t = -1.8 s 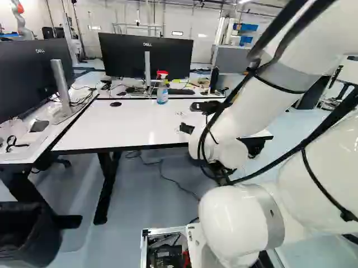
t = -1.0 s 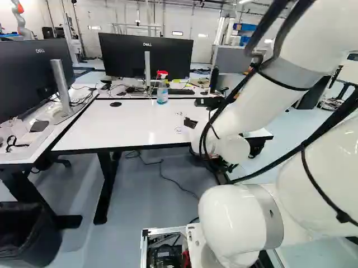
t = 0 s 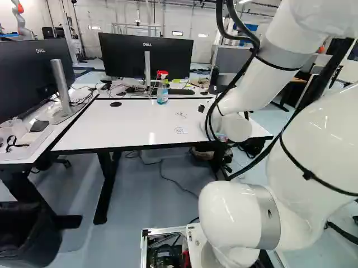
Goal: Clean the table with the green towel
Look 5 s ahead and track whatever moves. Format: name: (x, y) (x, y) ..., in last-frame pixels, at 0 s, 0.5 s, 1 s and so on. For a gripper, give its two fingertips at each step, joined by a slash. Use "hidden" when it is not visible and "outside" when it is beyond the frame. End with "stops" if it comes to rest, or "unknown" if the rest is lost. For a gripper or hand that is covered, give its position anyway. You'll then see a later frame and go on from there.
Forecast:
green towel: (222, 129) (222, 129) (222, 129) (222, 129) (222, 129) (222, 129) (222, 128) (223, 127) (223, 126) (224, 124) (224, 122)
robot's right gripper: (203, 107)/(226, 109) (210, 106)/(234, 109) (215, 110)/(238, 113) (215, 116)/(237, 119) (214, 121)/(237, 125) (215, 124)/(237, 129) (216, 125)/(235, 128) (223, 127)/(227, 127) (225, 124)/(227, 125) (226, 119)/(228, 119) (227, 114)/(230, 115)

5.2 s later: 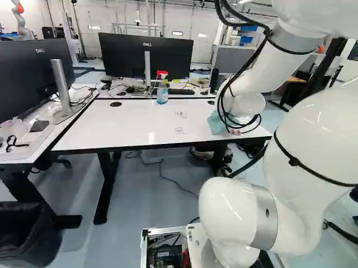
green towel: (223, 121) (216, 119) (208, 116) (200, 115) (191, 113) (184, 112) (175, 110) (170, 109) (170, 110) (169, 112) (170, 114)
robot's right gripper: (226, 114)/(228, 114) (217, 111)/(219, 111) (208, 109)/(210, 109) (199, 107)/(201, 107) (190, 106)/(192, 106) (182, 105)/(184, 105) (174, 103)/(176, 103) (168, 103)/(170, 103) (168, 104)/(170, 104) (169, 109)/(171, 108) (169, 113)/(171, 113)

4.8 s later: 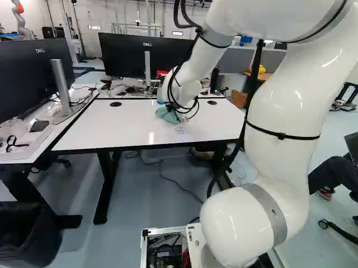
green towel: (169, 114) (170, 115) (171, 116) (171, 116) (172, 116) (179, 117) (185, 116) (183, 114) (182, 112) (180, 111) (175, 113)
robot's right gripper: (169, 111)/(171, 111) (170, 115)/(172, 115) (170, 116)/(172, 116) (170, 118)/(172, 117) (170, 118)/(172, 118) (178, 118)/(180, 118) (185, 117)/(187, 117) (189, 114)/(191, 114) (186, 111)/(187, 111) (179, 111)/(181, 111) (174, 113)/(176, 113)

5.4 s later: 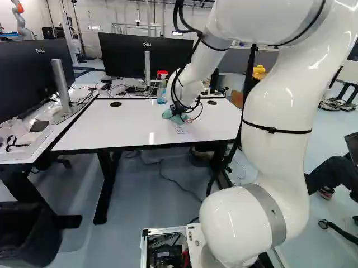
green towel: (175, 116) (180, 117) (187, 116) (189, 113) (184, 111) (179, 113) (177, 115) (177, 116) (173, 116) (168, 116) (163, 117)
robot's right gripper: (174, 116)/(176, 116) (179, 118)/(181, 118) (186, 117)/(188, 117) (188, 113)/(190, 113) (183, 111)/(185, 111) (178, 113)/(180, 112) (176, 116)/(178, 116) (176, 116)/(178, 116) (174, 111)/(176, 111) (167, 111)/(168, 111) (161, 114)/(163, 113)

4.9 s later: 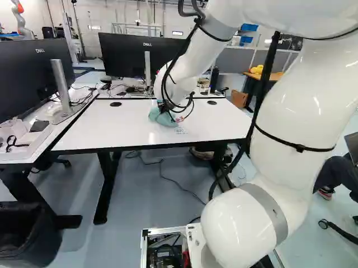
green towel: (163, 117) (162, 118) (164, 116) (168, 113) (170, 110) (170, 108) (171, 109) (171, 112) stops
robot's right gripper: (161, 113)/(163, 113) (161, 114)/(163, 114) (162, 112)/(164, 111) (169, 106)/(171, 106) (174, 103)/(175, 103) (173, 101)/(175, 101) (173, 103)/(175, 103) (173, 108)/(175, 108) (173, 109)/(175, 109) (173, 112)/(175, 112) (174, 112)/(175, 112)

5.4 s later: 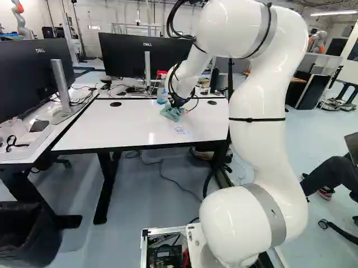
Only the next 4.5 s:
robot's right gripper: (173, 110)/(175, 110) (169, 109)/(170, 109) (168, 112)/(170, 112) (173, 113)/(175, 113) (181, 112)/(182, 112) (181, 110)/(183, 110) (176, 107)/(178, 107) (173, 110)/(175, 109) (175, 113)/(177, 113) (180, 114)/(182, 114)

